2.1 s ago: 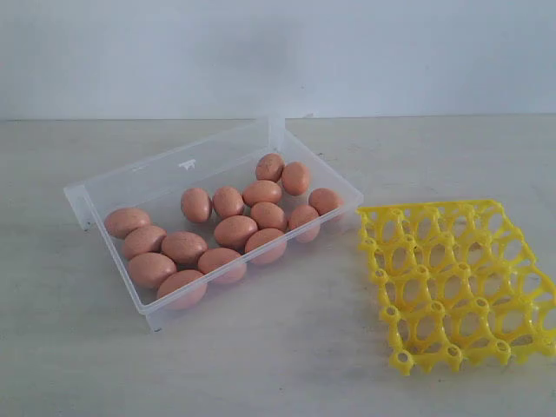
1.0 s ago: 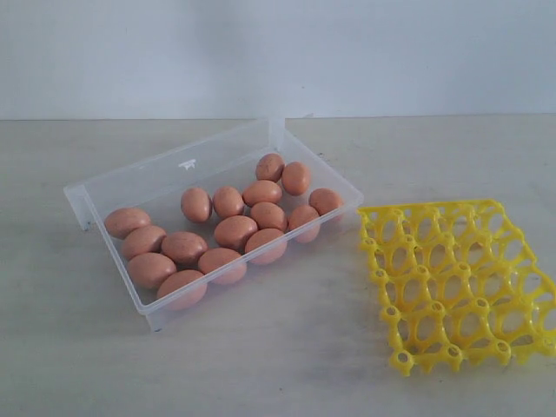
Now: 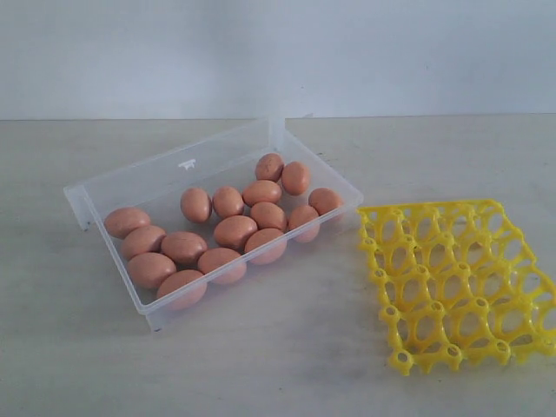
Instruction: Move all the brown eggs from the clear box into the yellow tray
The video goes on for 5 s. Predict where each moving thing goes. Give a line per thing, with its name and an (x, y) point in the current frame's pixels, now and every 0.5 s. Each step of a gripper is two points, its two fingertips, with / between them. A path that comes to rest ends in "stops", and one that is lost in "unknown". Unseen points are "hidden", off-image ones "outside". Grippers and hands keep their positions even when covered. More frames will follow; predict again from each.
brown egg: (196, 205) (196, 205) (196, 205) (196, 205) (196, 205) (186, 201) (187, 205) (201, 214) (210, 219) stops
robot's right gripper: outside (390, 185)/(390, 185) (290, 186)/(294, 181) (177, 174)/(210, 156) (166, 194)/(200, 181) (178, 209)/(202, 198) (178, 223)/(208, 200) (176, 218)/(206, 192) (179, 211)/(202, 192) (187, 217)/(214, 197) (184, 225)/(228, 202)

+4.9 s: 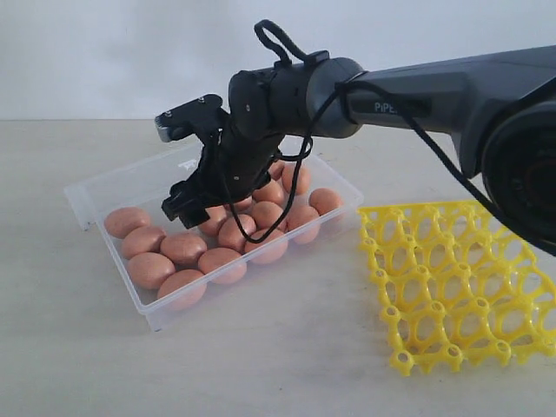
brown egg: (212, 219) (206, 221) (203, 214) (212, 152) (293, 121) (385, 200) (378, 211) (384, 219) stops
brown egg: (236, 196) hidden hidden (230, 197) (224, 200) stops
robot's right gripper: (188, 221)/(231, 196) (190, 228)/(222, 215) (188, 219)/(219, 207) (179, 152)/(214, 137) (276, 144)/(313, 121) (362, 223)/(394, 201) (364, 217)/(396, 194) (367, 233)/(398, 212) (368, 228)/(400, 207) (368, 227)/(403, 205) (425, 100)/(475, 95)

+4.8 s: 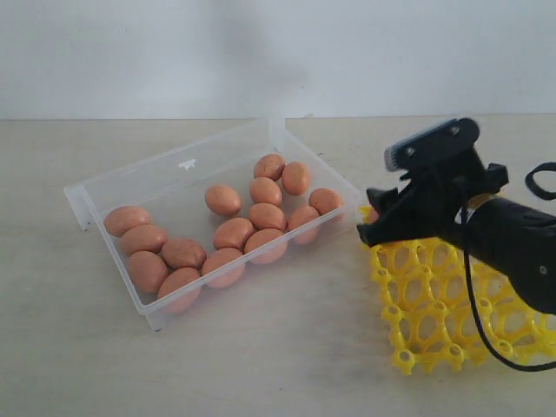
brown egg: (223, 200) (223, 200) (223, 200) (223, 200) (223, 200) hidden hidden (235, 152) (314, 178) (393, 205) (440, 221)
robot's right gripper: (370, 196)/(408, 178) (438, 105)/(455, 103) (305, 110)/(305, 110) (197, 182)/(226, 157) (194, 198)/(220, 171) (201, 218)/(226, 193) (204, 217)/(225, 196) (185, 138)/(213, 122) (436, 117)/(476, 120) (417, 205)/(452, 208) (428, 204)/(464, 206)

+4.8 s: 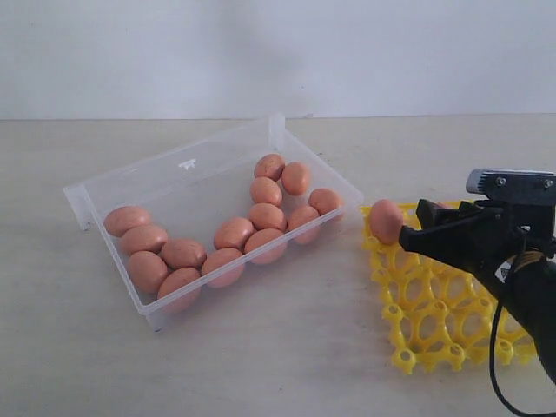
brown egg: (440, 221) hidden hidden hidden hidden hidden (419, 228) stops
yellow egg tray: (462, 281) (462, 283) (462, 285) (460, 286) (456, 289) (451, 291) stops
robot's right gripper: (422, 206)/(457, 207) (406, 197)/(440, 196) (400, 204)/(433, 203) (398, 207)/(432, 205) (396, 205)/(430, 202) (389, 218)/(437, 211) (435, 63)/(489, 59) (339, 90)/(341, 90) (207, 205)/(208, 205) (351, 29)/(351, 29) (182, 210)/(182, 210)

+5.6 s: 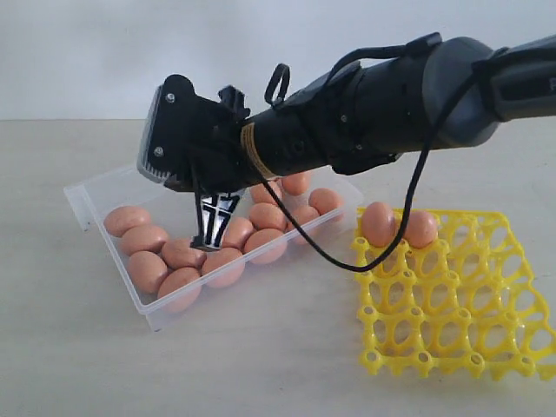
brown egg: (183, 254) (183, 254) (183, 254) (183, 254) (183, 254) hidden hidden (295, 121) (457, 171) (480, 212) (471, 215)
robot's right gripper: (170, 184)/(170, 184) (392, 110)/(392, 110) (296, 173)/(296, 173) (197, 223)/(216, 193) (170, 248)/(185, 215) (179, 264)/(192, 231) (181, 258)/(193, 230) (269, 137)/(299, 119) (478, 181)/(521, 183) (441, 204)/(481, 199) (450, 208)/(490, 205)

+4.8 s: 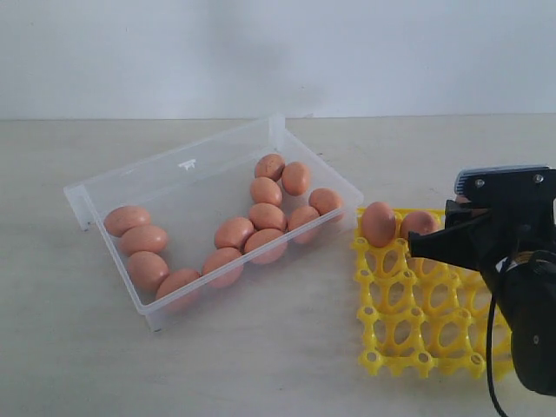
brown egg: (470, 214) (473, 217) (463, 212) (510, 151) (446, 200) (437, 198) (449, 200) (464, 206) (461, 217) (458, 228) (458, 230)
robot's right gripper: (450, 206)/(490, 204) (456, 211)/(495, 208) (438, 214)/(473, 211) (483, 154)/(517, 154) (420, 206)/(435, 193) (418, 203)/(435, 193) (441, 211)/(463, 201) (445, 212)/(469, 203) (438, 221)/(463, 212) (432, 142)/(458, 139) (262, 140)/(262, 140)

